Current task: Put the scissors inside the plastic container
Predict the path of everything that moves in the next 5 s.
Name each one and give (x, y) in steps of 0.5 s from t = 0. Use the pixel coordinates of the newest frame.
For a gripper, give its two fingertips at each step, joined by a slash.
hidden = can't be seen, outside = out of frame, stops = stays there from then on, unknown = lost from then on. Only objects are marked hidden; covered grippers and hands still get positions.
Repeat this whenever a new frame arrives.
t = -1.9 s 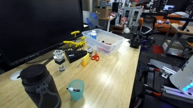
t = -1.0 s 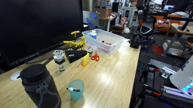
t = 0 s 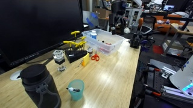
gripper: (122, 35)/(115, 35) (114, 43)/(105, 43) (106, 47)/(97, 48) (106, 48)/(96, 49) (102, 55)/(92, 55) (100, 56)/(90, 55) (102, 56)/(92, 56) (103, 58)/(93, 57) (105, 59)/(96, 58) (105, 58)/(96, 57) (103, 58)/(94, 57)

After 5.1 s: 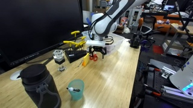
red-handled scissors: (94, 56) (94, 56) (94, 57) (94, 57) (94, 57) (94, 57) (93, 57) (93, 56) (91, 51) (87, 44) (95, 39)
gripper: (103, 58)/(94, 57) (103, 58)/(94, 57) (103, 57)/(93, 57) (102, 57)/(92, 57) (102, 59)/(92, 58) (101, 59)/(92, 58) (97, 59)/(93, 58) (96, 59)/(91, 58) (96, 53)/(91, 51) (90, 47)/(85, 45) (98, 43)/(94, 40)

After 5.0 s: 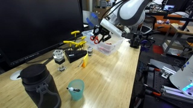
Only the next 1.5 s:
red-handled scissors: (95, 39) (105, 37) (105, 41) (104, 50)
gripper: (98, 43)/(94, 40) (109, 40)/(105, 37) (107, 41)/(103, 38) (108, 42)/(103, 37)

